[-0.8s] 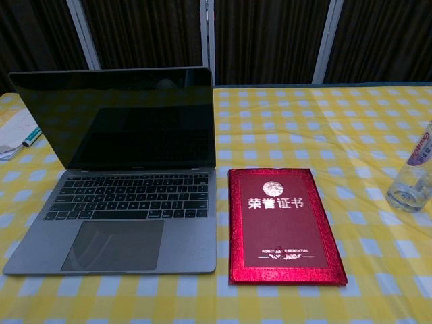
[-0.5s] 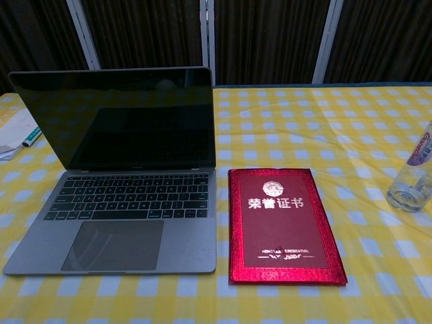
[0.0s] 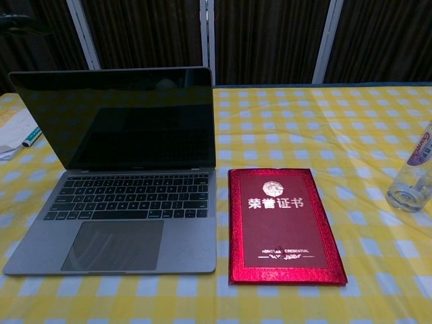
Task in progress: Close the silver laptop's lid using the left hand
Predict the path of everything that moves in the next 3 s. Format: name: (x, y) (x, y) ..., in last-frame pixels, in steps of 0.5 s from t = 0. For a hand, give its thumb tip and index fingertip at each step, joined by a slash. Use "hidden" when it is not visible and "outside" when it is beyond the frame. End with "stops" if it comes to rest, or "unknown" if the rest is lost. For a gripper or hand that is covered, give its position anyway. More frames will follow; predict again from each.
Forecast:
silver laptop: (121, 171) (121, 171) (119, 179) (119, 211) (120, 220) (121, 222) (121, 223)
left robot hand: (2, 45)/(51, 32) (46, 57)/(95, 63) (42, 74)/(91, 90) (27, 122)/(80, 146) (39, 171)/(88, 195) (57, 210)/(102, 232) (68, 213)/(111, 234)

